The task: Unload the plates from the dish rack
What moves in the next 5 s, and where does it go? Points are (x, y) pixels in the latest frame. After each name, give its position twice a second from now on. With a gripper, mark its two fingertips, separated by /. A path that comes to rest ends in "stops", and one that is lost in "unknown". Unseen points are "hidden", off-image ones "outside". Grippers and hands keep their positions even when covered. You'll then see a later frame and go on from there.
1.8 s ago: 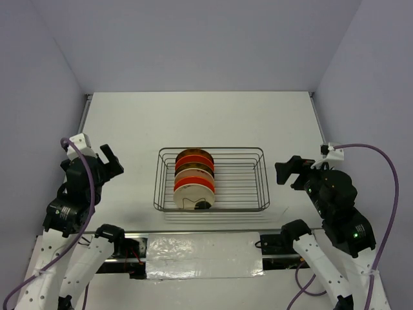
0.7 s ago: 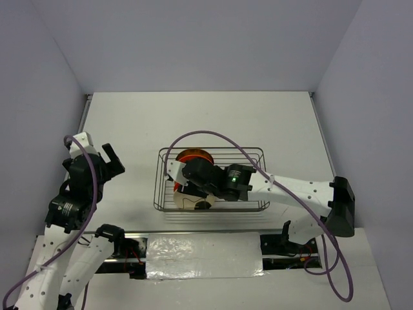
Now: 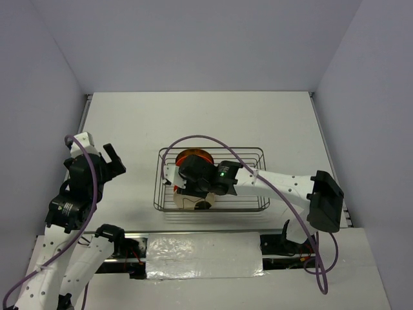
cream plate with dark patch: (194, 196) (194, 195) (187, 172) (186, 159) (168, 127) (148, 108) (139, 124) stops
orange plate: (194, 190) (194, 190) (194, 190) (194, 190) (194, 190) (194, 190) (194, 190) (194, 190) (193, 190) (192, 187) (189, 172)
robot's left gripper: (94, 166)/(119, 157) (95, 166)/(119, 157) (121, 151)/(144, 153) (152, 142)/(165, 152) (168, 137)/(168, 137) (128, 110)/(128, 110) (124, 133)/(131, 124) (113, 133)/(127, 117) (118, 157)/(136, 148) (119, 157)/(138, 149) (140, 139)/(153, 143)
robot's right gripper: (194, 191)/(195, 182) (195, 183)/(195, 183) (192, 161)/(192, 161) (198, 145)/(198, 144) (200, 133)/(213, 122) (227, 140)/(248, 134) (215, 163)/(233, 149) (198, 189)/(204, 173) (197, 183)/(199, 177) (196, 179)/(196, 179) (203, 147)/(203, 147)

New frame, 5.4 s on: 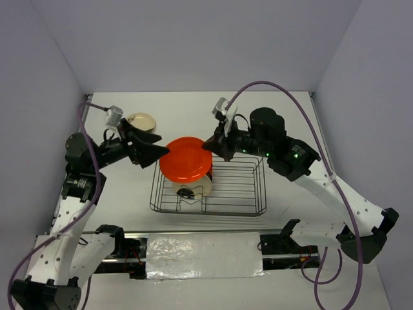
orange plate: (186, 160) (195, 133) (209, 96) (209, 120) stops
robot's left gripper: (161, 137)/(169, 148) (177, 127)/(178, 128) (201, 93)/(202, 92) (196, 114)/(203, 111) (167, 97)/(184, 90) (120, 131)/(143, 128) (125, 159)/(147, 158) (117, 159)/(141, 156) stops
robot's right gripper: (203, 144)/(203, 144) (208, 132)/(228, 122) (251, 136)/(274, 133) (243, 153)/(265, 149) (215, 173)/(228, 160) (195, 176)/(200, 164) (194, 175)/(198, 164) (195, 182)/(197, 168) (194, 185)/(196, 173) (193, 184)/(195, 172) (194, 180)/(196, 169)

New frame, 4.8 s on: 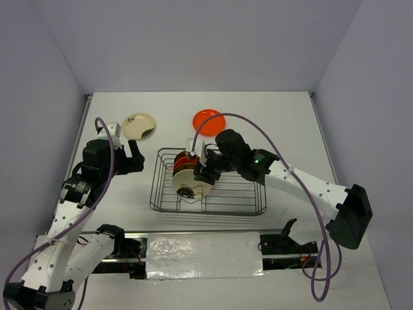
cream plate with dark patch: (192, 184) (192, 184) (192, 184) (192, 185) (190, 173) (188, 157) (185, 144) (158, 124) (136, 119) (138, 125) (138, 125)
robot's left gripper: (120, 159)/(143, 157) (120, 159)/(143, 157) (121, 159)/(144, 157) (121, 159)/(144, 157) (122, 159)/(145, 158) (136, 148)/(156, 149) (166, 144)/(173, 146) (140, 127)/(140, 127) (126, 126)/(126, 126) (118, 133)/(131, 118) (111, 141)/(129, 131)
robot's right gripper: (194, 178)/(197, 166) (194, 179)/(196, 169) (194, 178)/(196, 169) (193, 175)/(193, 173) (194, 172)/(194, 171) (198, 141)/(199, 140) (201, 135)/(201, 135) (214, 136)/(233, 131) (223, 151)/(242, 145) (197, 179)/(211, 162) (192, 173)/(197, 161)

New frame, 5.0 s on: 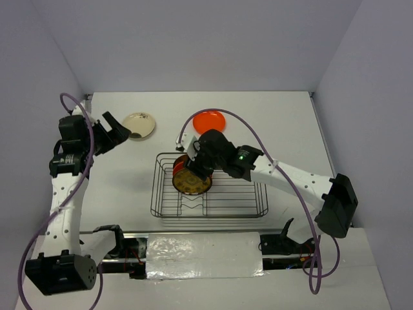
yellow-brown patterned plate: (192, 181) (191, 179) (191, 173) (192, 148) (191, 143) (189, 134) (188, 126) (155, 142) (124, 169) (117, 174) (117, 174)
robot's left gripper: (111, 142)/(129, 131) (122, 157)/(140, 150) (125, 156)/(142, 150) (155, 137)/(165, 143) (172, 140)/(181, 144) (178, 136)/(185, 138) (180, 129)/(180, 129) (103, 162)/(103, 162) (104, 190)/(110, 171) (88, 161)/(102, 144) (97, 163)/(112, 148)
robot's right gripper: (192, 173)/(197, 161) (192, 175)/(194, 170) (195, 164)/(195, 163) (204, 136)/(205, 135) (208, 131)/(208, 131) (216, 129)/(217, 129) (210, 133)/(221, 129) (223, 135)/(236, 132) (202, 159)/(216, 148) (192, 168)/(199, 155) (191, 170)/(196, 160)

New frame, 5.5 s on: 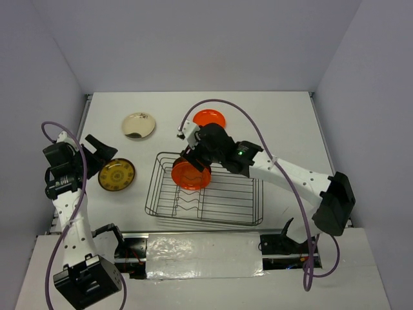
orange plate: (191, 176) (191, 176) (190, 177) (191, 175) (189, 164) (186, 151) (183, 138) (186, 89) (202, 111) (208, 119) (210, 121)
wire dish rack: (206, 189) (206, 189) (205, 190) (206, 188) (211, 183) stops
robot's left gripper: (101, 163)/(115, 149) (102, 163)/(117, 150) (103, 163)/(117, 150) (103, 163)/(117, 150) (104, 162)/(119, 149) (141, 139)/(151, 137) (170, 138)/(170, 138) (173, 90)/(174, 89) (191, 113)/(193, 112) (184, 107)/(199, 100) (128, 110)/(149, 104)
robot's right gripper: (191, 161)/(201, 146) (191, 168)/(197, 155) (193, 168)/(195, 164) (195, 163)/(195, 163) (196, 152)/(196, 152) (196, 128)/(196, 128) (199, 130)/(202, 128) (225, 142)/(246, 134) (235, 152)/(256, 144) (228, 157)/(247, 146) (195, 166)/(204, 148)

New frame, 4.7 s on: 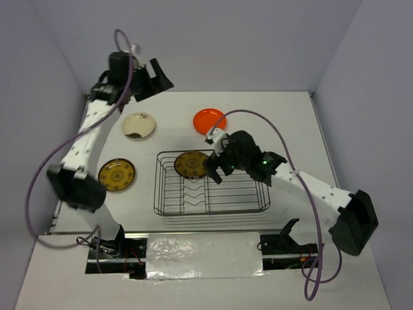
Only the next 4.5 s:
yellow-brown patterned plate: (193, 165) (193, 165) (194, 164) (194, 157) (183, 132) (154, 143) (116, 150) (115, 175) stops
robot's left gripper: (154, 93)/(172, 85) (131, 146)/(152, 144) (130, 155)/(152, 154) (133, 154)/(154, 153) (150, 130)/(166, 136) (162, 138)/(162, 138) (106, 160)/(106, 160) (96, 184)/(104, 164) (107, 152)/(127, 140) (97, 152)/(124, 149)
robot's right gripper: (207, 173)/(220, 156) (193, 158)/(199, 145) (195, 153)/(196, 151) (205, 143)/(205, 143) (200, 121)/(200, 121) (192, 133)/(197, 127) (212, 147)/(229, 138) (221, 153)/(238, 142) (243, 149)/(265, 144) (301, 158)/(326, 157)

